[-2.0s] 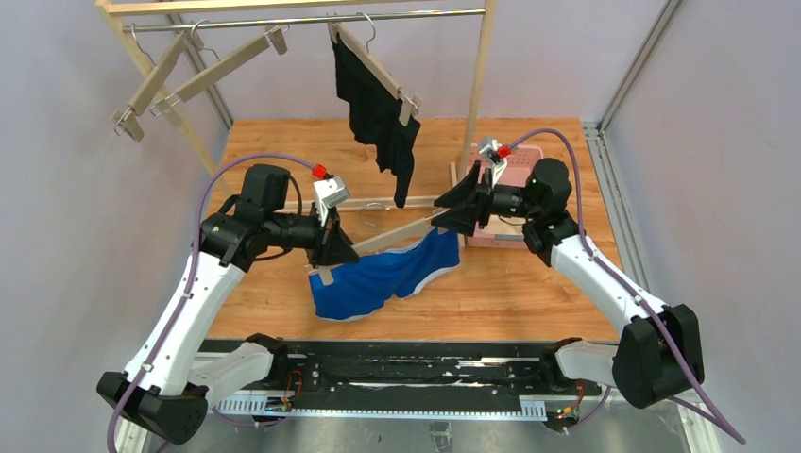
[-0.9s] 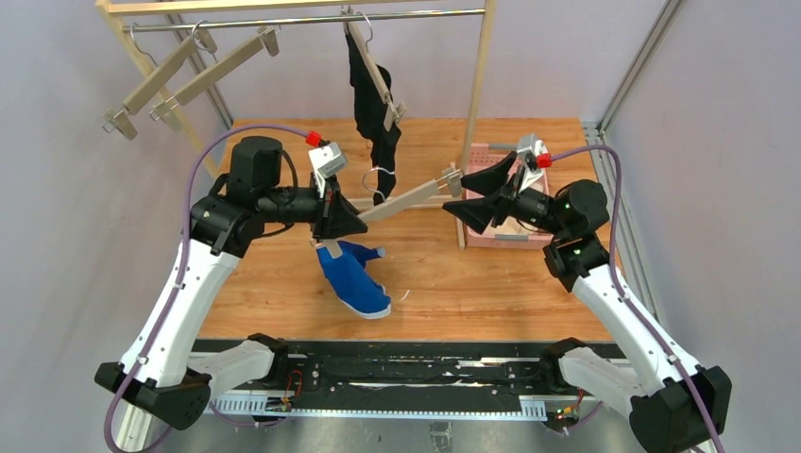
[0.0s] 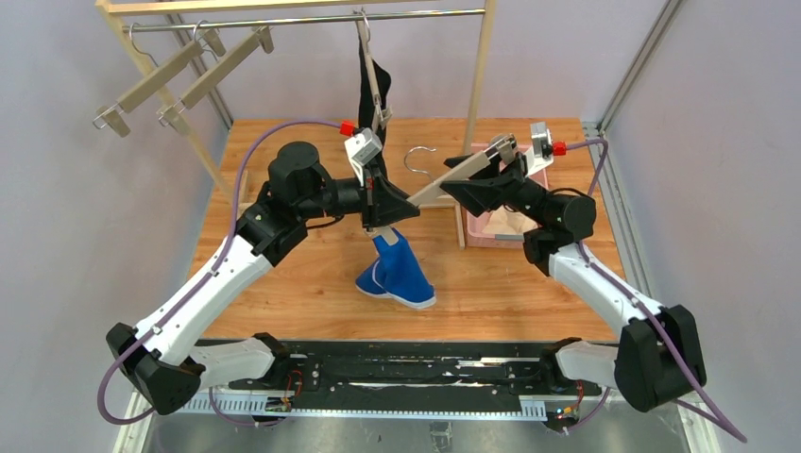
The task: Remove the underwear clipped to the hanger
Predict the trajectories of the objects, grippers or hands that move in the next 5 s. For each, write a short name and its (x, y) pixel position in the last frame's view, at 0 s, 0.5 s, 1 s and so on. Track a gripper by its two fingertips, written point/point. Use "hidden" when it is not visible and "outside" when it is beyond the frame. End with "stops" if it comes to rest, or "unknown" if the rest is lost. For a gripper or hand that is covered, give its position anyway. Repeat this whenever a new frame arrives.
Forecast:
blue underwear: (396, 272) (405, 278) (419, 264) (416, 274) (417, 271) (419, 266) (419, 266) (420, 267) (423, 268) (432, 275) (438, 280)
wooden clip hanger: (441, 184) (446, 186) (440, 166) (446, 170) (446, 172) (446, 174) (446, 175) (446, 175) (448, 176) stops
robot's left gripper: (419, 209)/(419, 210) (423, 212)/(423, 213) (422, 194)/(423, 195) (426, 202)/(426, 203) (427, 203)/(427, 204) (422, 192)/(429, 205) (404, 201)/(416, 217) (400, 202)/(415, 218) (408, 205)/(417, 215) (417, 210)/(425, 225) (431, 212)/(432, 215)
robot's right gripper: (442, 183)/(444, 161) (446, 174)/(445, 158) (451, 190)/(452, 153) (444, 174)/(447, 143) (447, 156)/(448, 146) (449, 159)/(449, 156) stops

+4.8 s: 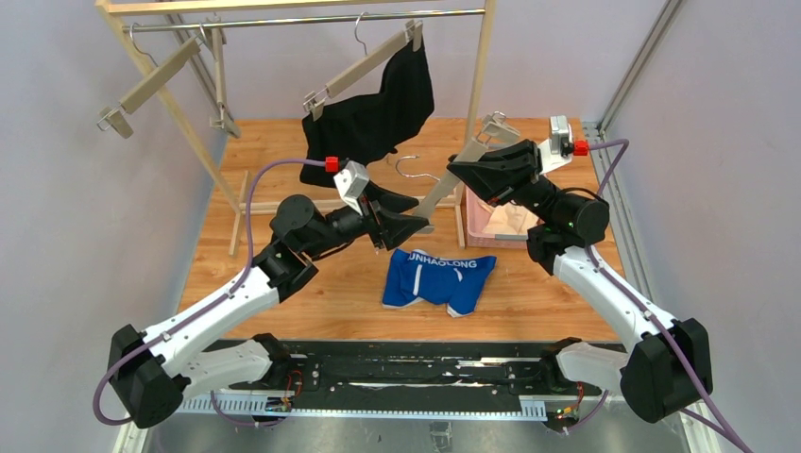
blue underwear: (438, 280) (438, 280) (438, 280) (438, 280) (438, 280) (436, 280) (429, 285) (427, 281) (466, 207) (517, 184) (506, 195)
wooden clip hanger: (453, 174) (453, 175) (412, 153) (362, 171) (305, 200) (258, 211) (254, 196) (265, 184) (271, 176) (250, 167) (205, 168)
robot's left gripper: (418, 202)/(428, 219) (433, 216)/(433, 217) (401, 203)/(401, 204) (340, 228)/(340, 228) (296, 249)/(297, 249) (246, 257)/(247, 257) (235, 247)/(236, 247) (256, 236)/(257, 236) (263, 227)/(264, 227) (249, 218)/(250, 219) (214, 222)/(215, 222)
robot's right gripper: (450, 160)/(450, 157) (450, 160)/(450, 157) (446, 176)/(454, 149) (436, 215)/(457, 190) (426, 273)/(443, 246) (419, 293)/(436, 266) (418, 298)/(426, 288) (426, 275)/(427, 273) (473, 196)/(475, 195) (535, 161)/(537, 161) (513, 175)/(515, 175)

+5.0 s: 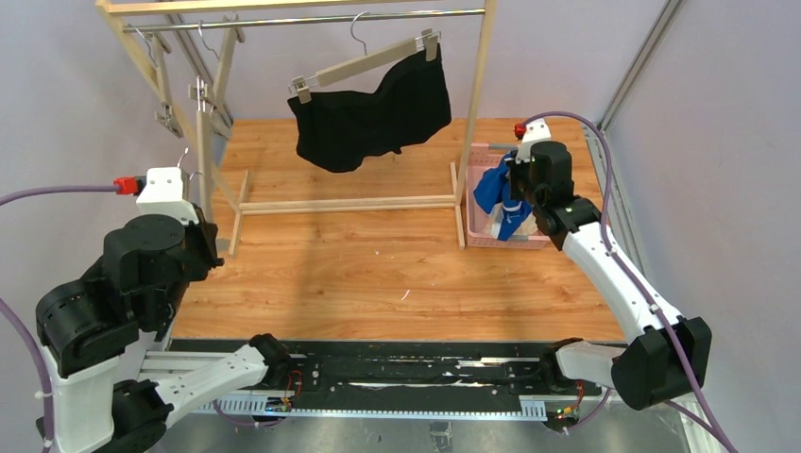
wooden clip hanger: (205, 168) (247, 153) (256, 118) (270, 114) (274, 95) (276, 77) (269, 69) (272, 62) (274, 61) (257, 75) (262, 73)
robot's left gripper: (215, 222)/(215, 222) (247, 205)/(248, 205) (250, 164)/(251, 164) (259, 165)/(260, 165) (268, 142)/(269, 142) (269, 121)/(270, 121) (266, 108)/(267, 108) (272, 97)/(273, 97) (269, 98)/(285, 99) (224, 97)/(257, 99) (219, 110)/(259, 113)
robot's right gripper: (513, 175)/(515, 175) (510, 179)/(512, 179) (508, 181)/(510, 181) (509, 185)/(511, 185) (507, 188)/(509, 188) (496, 200)/(518, 198) (503, 189)/(527, 187) (509, 181)/(535, 179) (507, 183)/(531, 180) (496, 192)/(520, 186) (496, 191)/(521, 185)

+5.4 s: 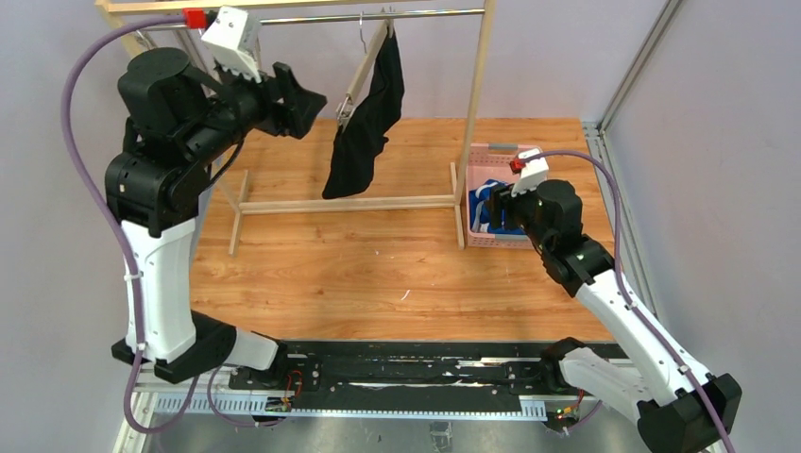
black underwear: (367, 120) (366, 120) (365, 121) (365, 112) (372, 108) (372, 105) (366, 117) (364, 163) (368, 226) (390, 256) (410, 257)
wooden clip hanger: (364, 68) (366, 68) (367, 68) (367, 64) (367, 63) (363, 60) (356, 73) (354, 126) (361, 192) (380, 224) (394, 229)
robot's left gripper: (290, 85)/(325, 96) (344, 80)/(377, 93) (348, 73)/(369, 80) (354, 78)/(365, 82) (356, 83)/(357, 83) (354, 80)/(355, 80) (346, 91)/(346, 91) (340, 135)/(341, 135) (343, 217)/(344, 217) (351, 244)/(352, 244) (369, 247)/(369, 248)
robot's right gripper: (486, 201)/(510, 193) (478, 210)/(502, 200) (474, 215)/(497, 204) (473, 218)/(496, 207) (472, 220)/(496, 209) (470, 224)/(493, 212) (468, 225)/(491, 214) (467, 225)/(490, 213) (453, 214)/(478, 199) (457, 181)/(470, 156) (455, 194)/(455, 165)

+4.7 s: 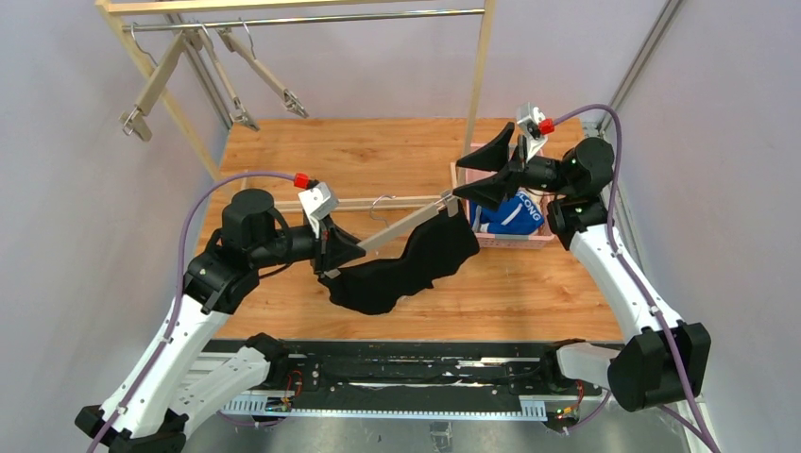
black underwear: (404, 263) (413, 255) (385, 279) (359, 293) (388, 279) (382, 282) (395, 283) (399, 276) stops
wooden clip hanger: (392, 231) (396, 228) (397, 223) (401, 209) (407, 193) (416, 187) (423, 182) (422, 168) (421, 163) (426, 164) (428, 167)
robot's left gripper: (365, 250)/(365, 251) (371, 245)/(372, 245) (373, 243)/(373, 244) (375, 230)/(375, 231) (380, 216)/(380, 217) (389, 217)/(389, 218) (396, 213)/(396, 214) (398, 201)/(399, 202) stops
robot's right gripper: (454, 189)/(457, 162) (453, 198)/(452, 171) (449, 193)/(449, 180) (456, 200)/(463, 176) (460, 185)/(466, 161) (439, 186)/(438, 156) (436, 176)/(437, 148) (433, 151)/(433, 144) (432, 146)/(431, 140) (419, 162)/(416, 145) (420, 167)/(417, 148)

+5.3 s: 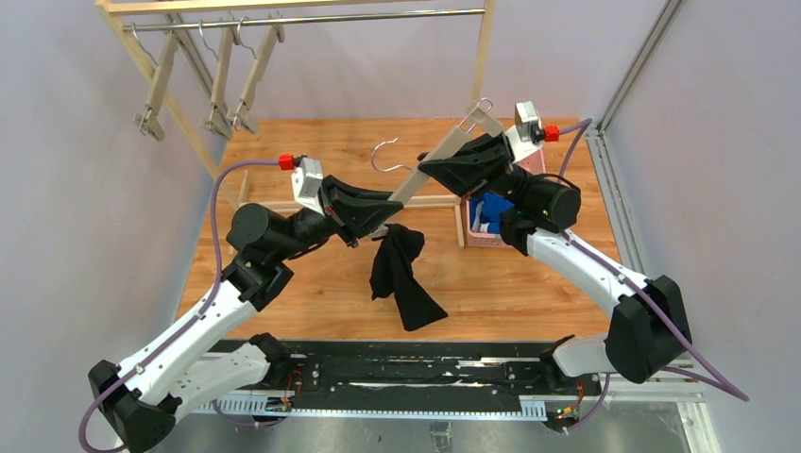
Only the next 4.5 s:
black underwear: (402, 277) (398, 268) (401, 270) (414, 295) (417, 300) (417, 300) (417, 300) (417, 300) (417, 300) (412, 305)
wooden clip hanger: (427, 169) (425, 171) (425, 171) (425, 169) (426, 169) (430, 169) (402, 160) (348, 176) (338, 190) (345, 160)
robot's left gripper: (401, 201)/(402, 201) (389, 198)/(398, 216) (379, 209)/(385, 218) (378, 207)/(386, 221) (385, 194)/(392, 206) (397, 204)/(397, 205) (391, 198)/(391, 199) (329, 213)/(330, 213) (324, 217)/(325, 217) (334, 185)/(334, 185)
robot's right gripper: (420, 160)/(419, 156) (420, 161)/(419, 157) (421, 161)/(420, 157) (420, 159)/(419, 155) (419, 159)/(419, 155) (420, 160)/(419, 156) (419, 175)/(415, 150) (402, 223)/(414, 201) (419, 302)/(433, 280) (406, 316)/(417, 298)

